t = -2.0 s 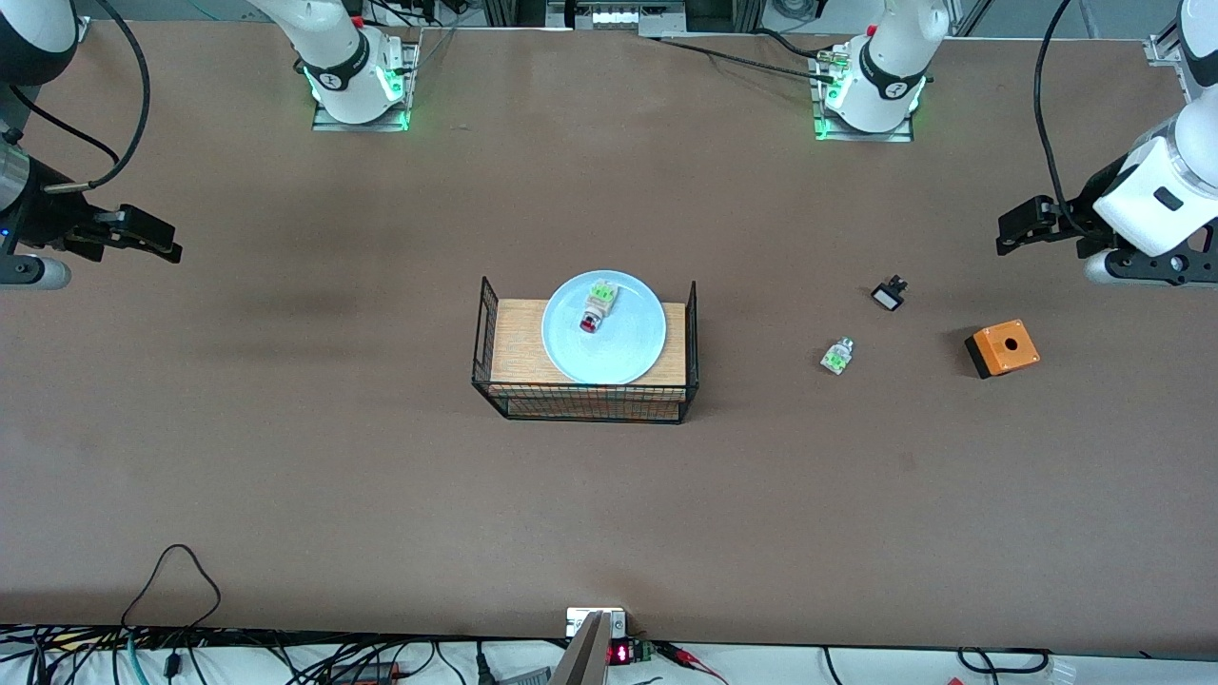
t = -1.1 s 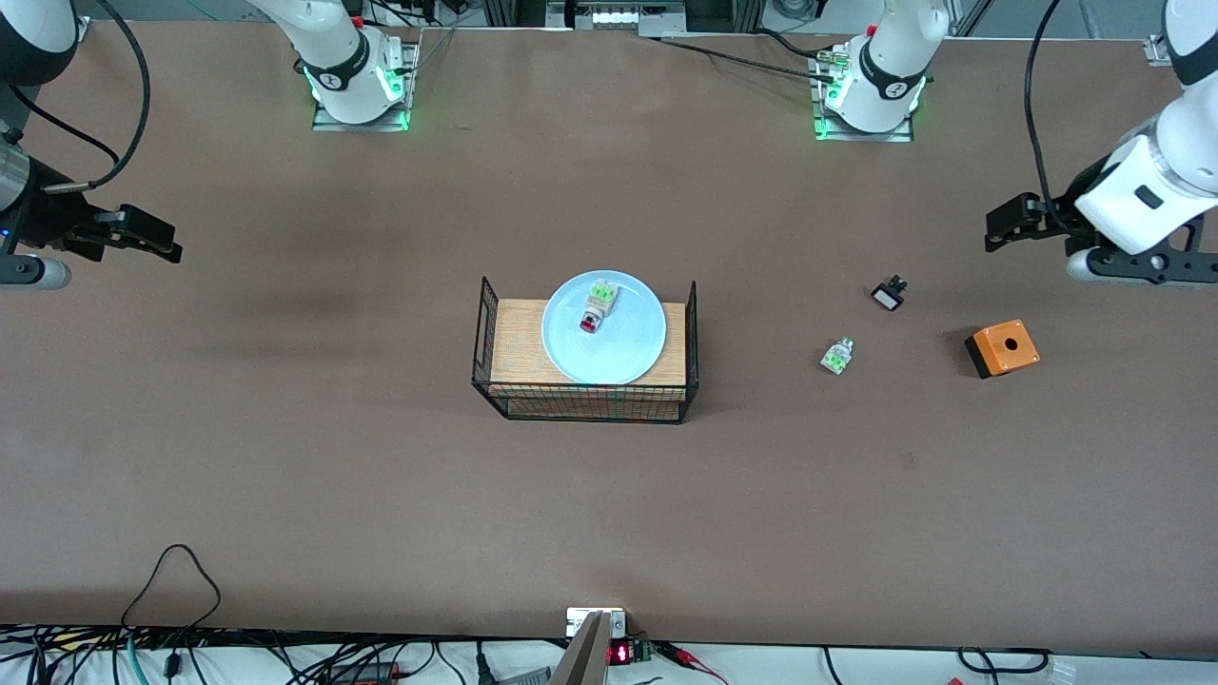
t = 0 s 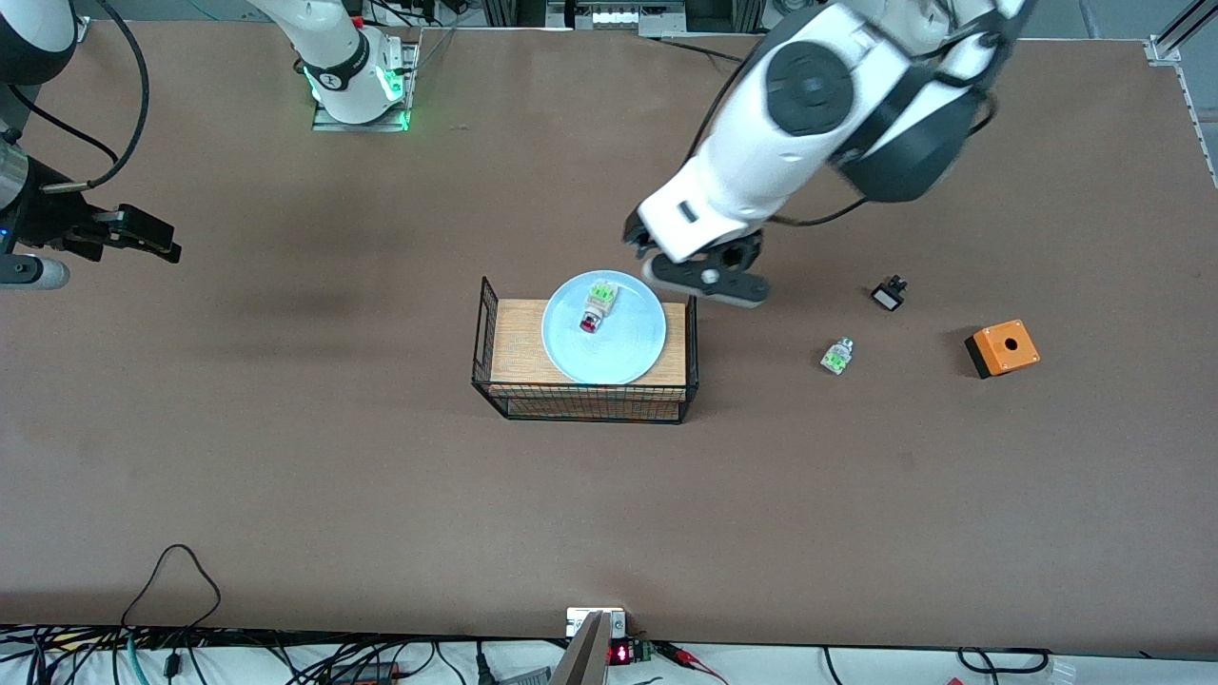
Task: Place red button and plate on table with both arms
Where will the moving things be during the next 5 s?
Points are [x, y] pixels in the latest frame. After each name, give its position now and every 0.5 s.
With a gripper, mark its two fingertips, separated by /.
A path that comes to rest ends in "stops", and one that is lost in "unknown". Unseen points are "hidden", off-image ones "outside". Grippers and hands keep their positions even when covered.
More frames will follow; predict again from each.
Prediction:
red push button with green and white body: [598, 306] [598, 306] [598, 306] [598, 308] [599, 306] hidden hidden hidden hidden hidden [925, 396]
robot's left gripper: [642, 251]/[708, 266] [575, 278]/[633, 295] [568, 290]/[622, 307] [580, 298]/[609, 307] [596, 298]/[621, 305] [750, 310]/[780, 311] [895, 347]/[923, 349] [914, 377]/[939, 380] [916, 393]/[939, 397] [892, 375]/[945, 390] [921, 336]/[988, 354]
robot's right gripper: [103, 254]/[174, 256] [102, 254]/[174, 256] [101, 254]/[173, 256] [93, 254]/[166, 256] [93, 254]/[166, 256] [93, 254]/[166, 256] [90, 255]/[164, 257] [96, 258]/[169, 260] [97, 258]/[170, 260] [96, 258]/[169, 260] [149, 263]/[219, 263]

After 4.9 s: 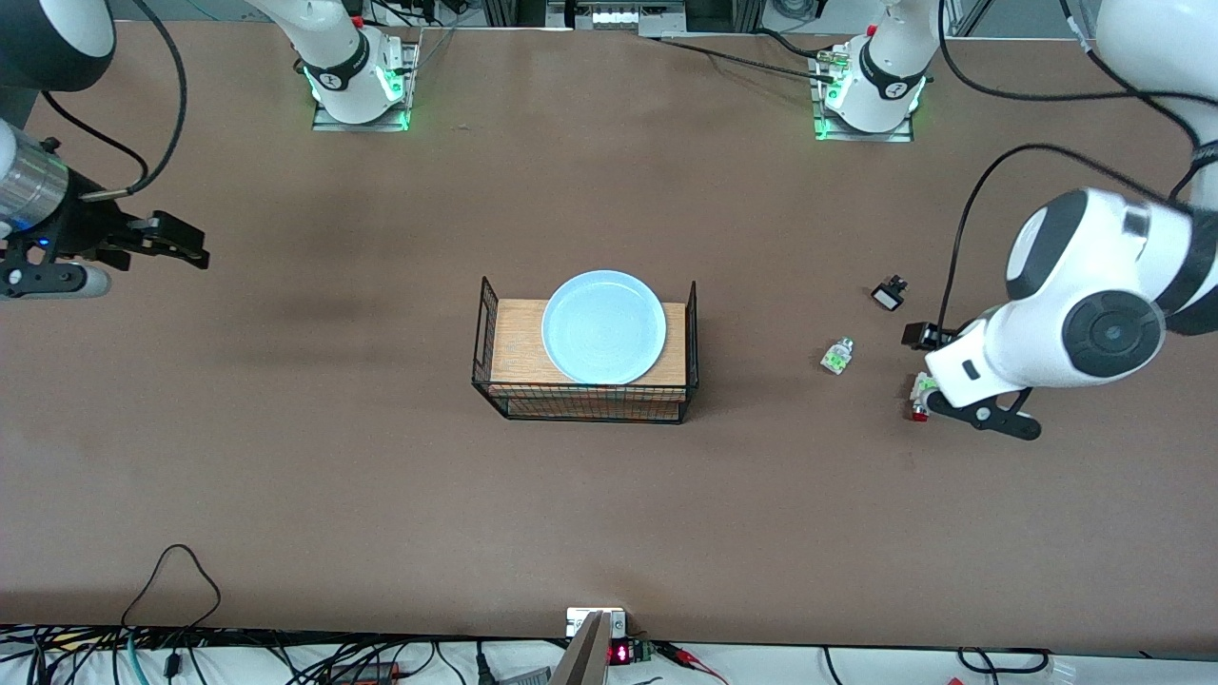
light blue plate: [603, 327] [603, 327] [603, 327] [603, 327] [603, 327] [603, 327] [609, 331] [610, 338] [607, 327] [534, 309] [398, 308]
robot's left gripper: [916, 343]/[981, 361] [942, 299]/[1015, 310] [997, 294]/[1070, 296] [992, 277]/[1065, 278] [1002, 274]/[1075, 274] [1013, 275]/[1091, 274] stops
robot's right gripper: [131, 263]/[203, 262] [301, 245]/[367, 256] [460, 238]/[518, 258] [499, 266]/[547, 297] [537, 289]/[579, 323] [543, 294]/[581, 325] [554, 305]/[571, 320] [566, 307]/[568, 308] [559, 287]/[561, 289] [504, 258]/[505, 259] [321, 279]/[323, 280]

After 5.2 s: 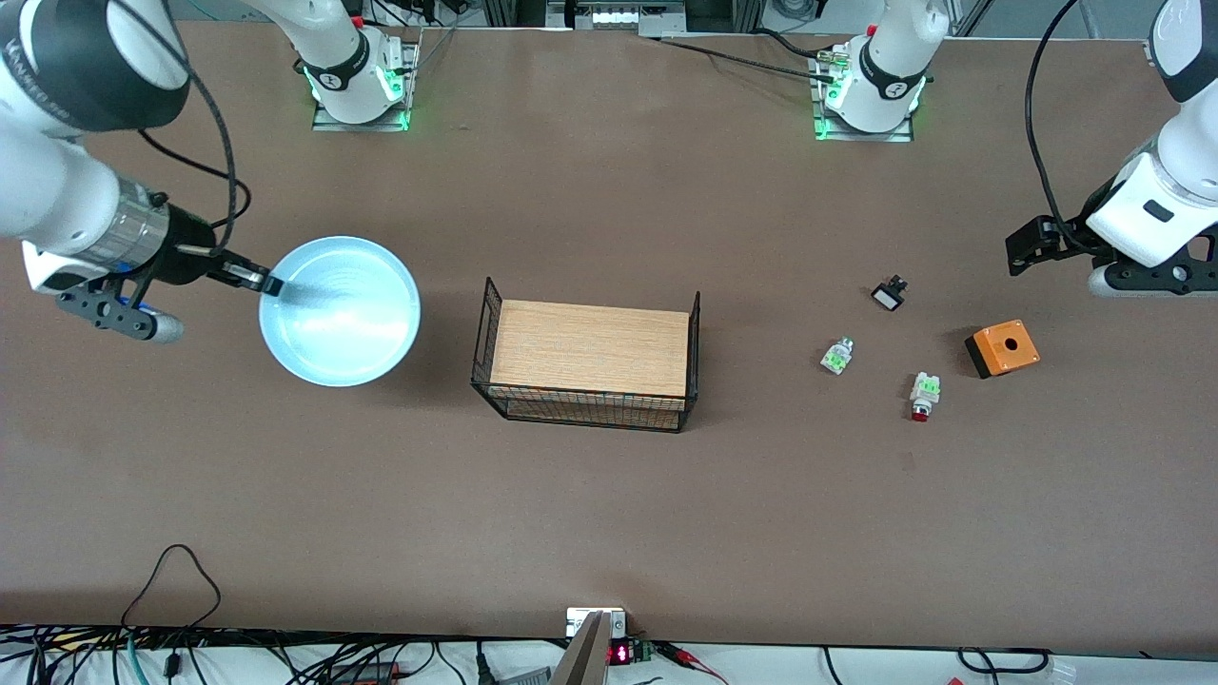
robot's right gripper: [276, 287]/[277, 288] [238, 301]/[239, 301] [264, 313]/[266, 313] [263, 306]/[267, 305] [250, 309]/[288, 306] [199, 289]/[258, 291] [146, 265]/[211, 273] [133, 260]/[207, 267] [120, 252]/[191, 261] [95, 243]/[168, 252] [85, 225]/[159, 234]

